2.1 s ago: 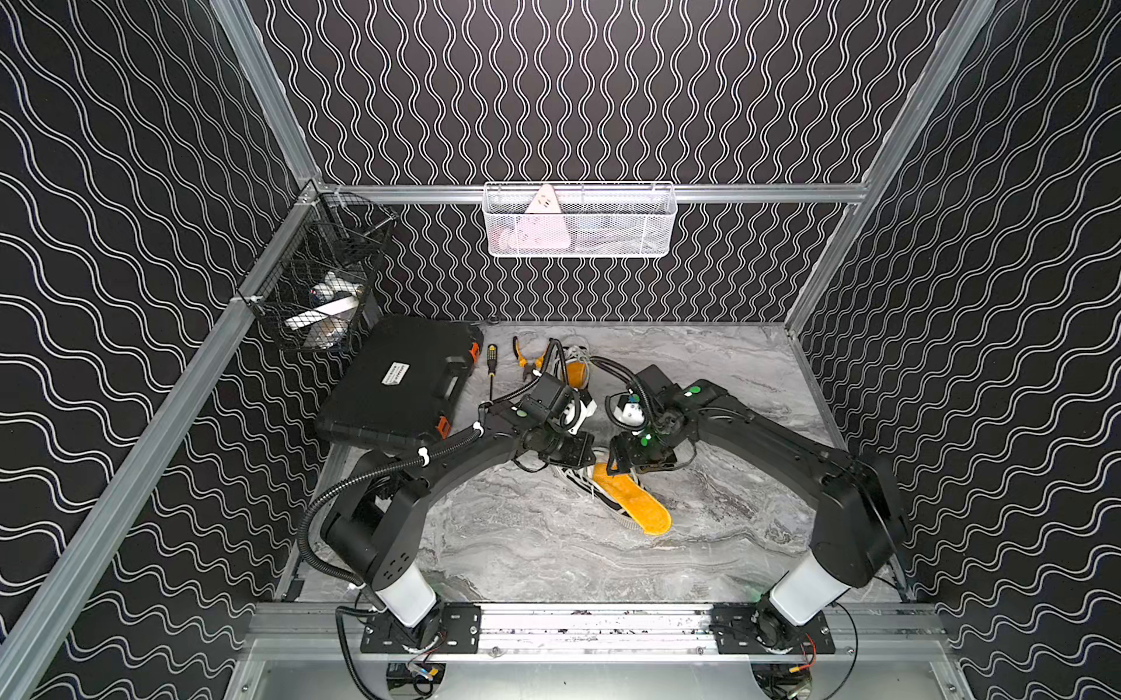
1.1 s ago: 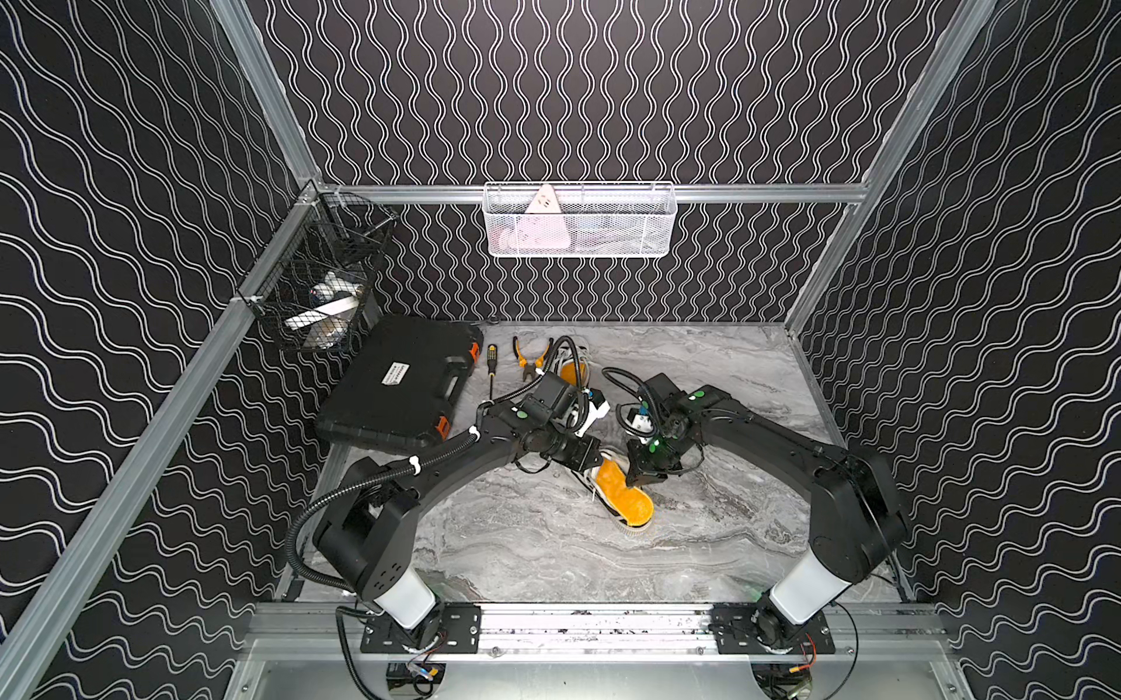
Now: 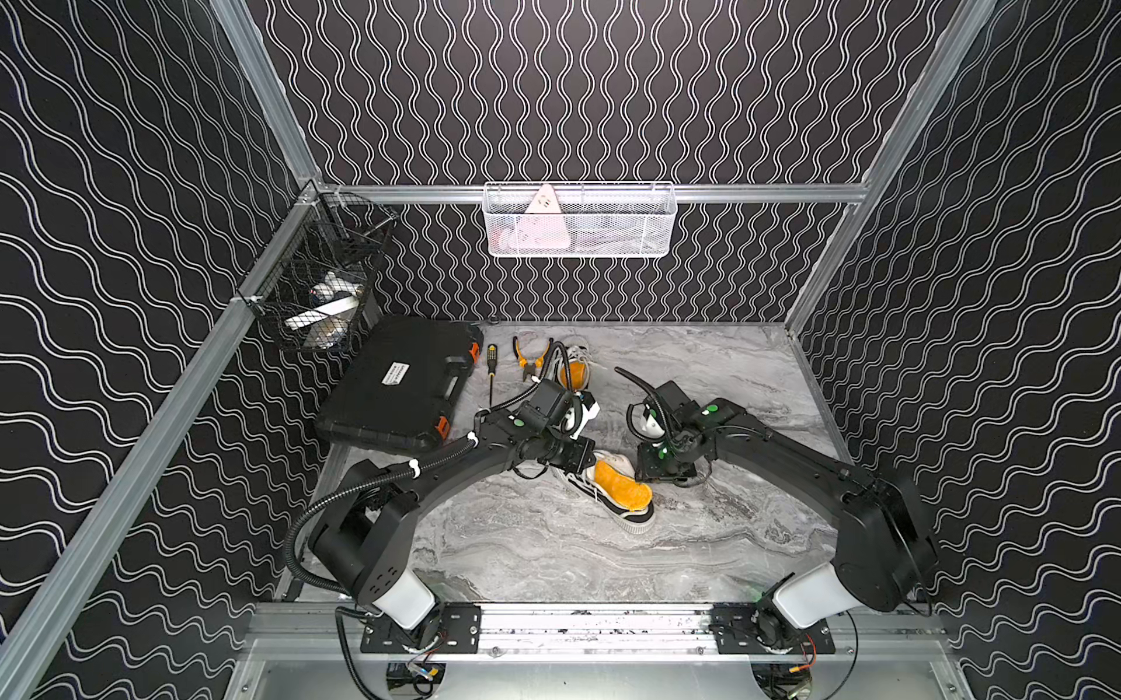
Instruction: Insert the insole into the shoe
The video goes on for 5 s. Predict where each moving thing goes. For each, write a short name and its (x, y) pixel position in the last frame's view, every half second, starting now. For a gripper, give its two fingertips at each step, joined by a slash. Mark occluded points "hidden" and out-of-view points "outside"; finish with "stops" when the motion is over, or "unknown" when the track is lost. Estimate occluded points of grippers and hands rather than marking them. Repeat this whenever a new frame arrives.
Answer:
orange insole: (615, 483) (604, 479) (580, 478) (570, 478) (570, 476) (568, 474) (569, 473) (568, 470) stops
black and white sneaker: (611, 485) (601, 482) (577, 482) (567, 482) (567, 480) (566, 478) stops
robot's left gripper: (593, 461)/(594, 462) (592, 459)/(593, 459) (556, 465)/(557, 465) (545, 465)/(547, 465) (549, 460)/(550, 460) stops
robot's right gripper: (636, 480)/(652, 480) (629, 485)/(632, 486) (596, 468)/(599, 468) (589, 467)/(608, 465) (590, 471)/(597, 470) (586, 467)/(589, 467) (597, 481)/(599, 481) (596, 481)/(600, 479) (593, 455)/(617, 446) (597, 466)/(623, 457) (602, 462)/(629, 456)

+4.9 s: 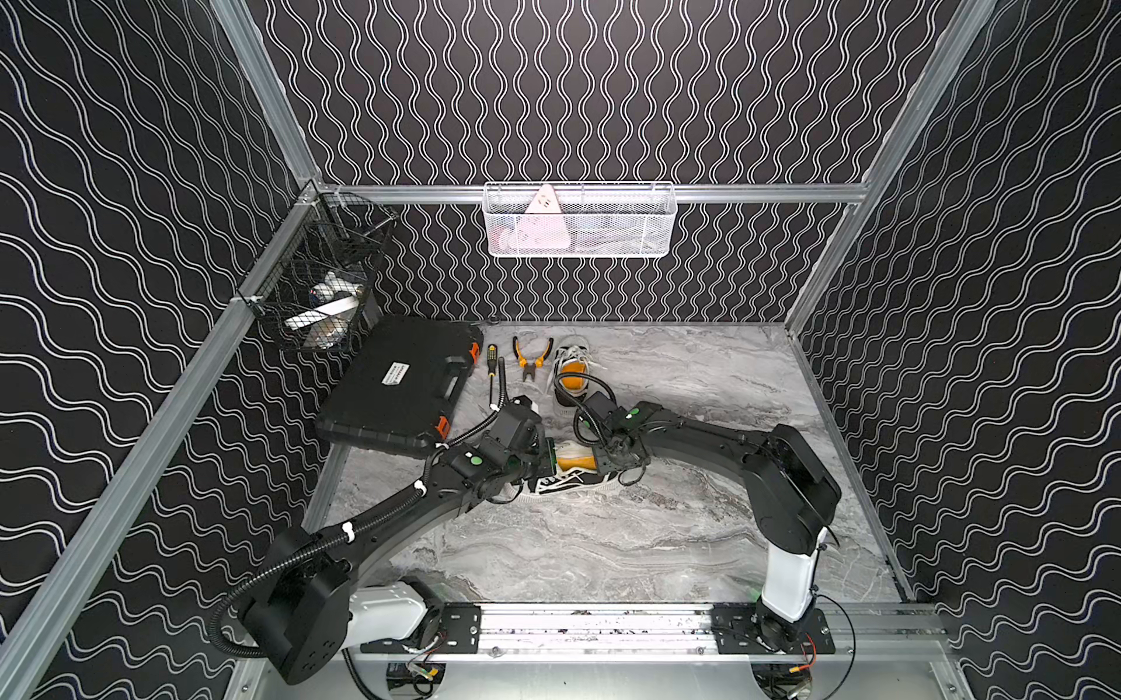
orange insole: (569, 464) (568, 463) (571, 462) (575, 459) (575, 457) (571, 455) (571, 453) (584, 459) stops
robot's left gripper: (552, 456)/(553, 456) (550, 459)/(551, 459) (552, 458)/(553, 458) (555, 456)/(556, 456) (554, 454)/(555, 454) (553, 454)/(555, 454) (553, 456)/(554, 456) (566, 449)/(567, 449) (575, 450)/(576, 451) stops
robot's right gripper: (605, 463)/(631, 457) (605, 461)/(629, 456) (602, 448)/(627, 442) (613, 448)/(637, 440) (619, 450)/(636, 443) (616, 446)/(632, 439) (614, 442)/(624, 436) (601, 465)/(625, 460) (612, 457)/(636, 450) (615, 463)/(631, 456) (602, 473)/(616, 469)

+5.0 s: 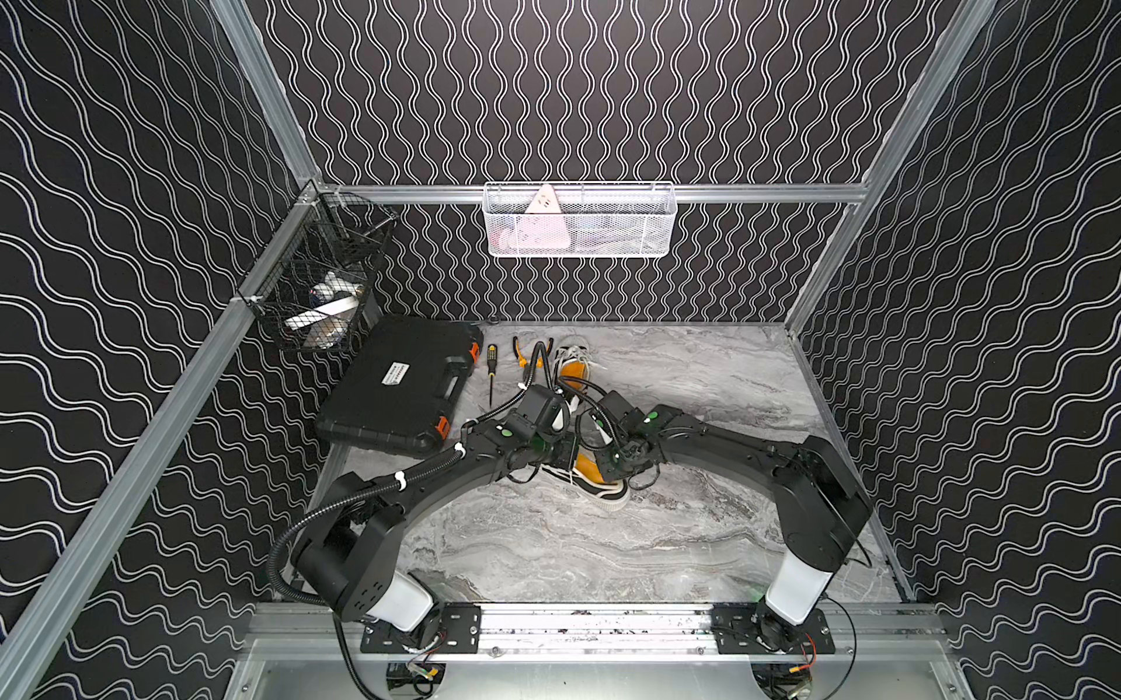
orange insole: (585, 466) (589, 469) (588, 469) (588, 462) (612, 454) (617, 413) (611, 389) stops
black and white sneaker: (587, 469) (590, 474) (590, 474) (590, 473) (612, 459) (617, 419) (611, 394) stops
robot's left gripper: (576, 450)/(578, 450) (578, 450)/(580, 450) (576, 450)/(578, 451) (566, 442)/(582, 446) (557, 428)/(580, 432) (536, 437)/(559, 435) (525, 433)/(548, 430) (519, 430)/(542, 425) (496, 428)/(536, 416) (443, 427)/(486, 423) (441, 412)/(483, 412)
robot's right gripper: (602, 473)/(615, 469) (595, 463)/(612, 462) (589, 459)/(601, 458) (600, 460)/(602, 460) (630, 456)/(633, 457) (633, 414)/(638, 416) (625, 390)/(629, 392) (616, 382)/(629, 389) (633, 368)/(668, 383) (700, 393)/(741, 408) (730, 418)/(771, 433)

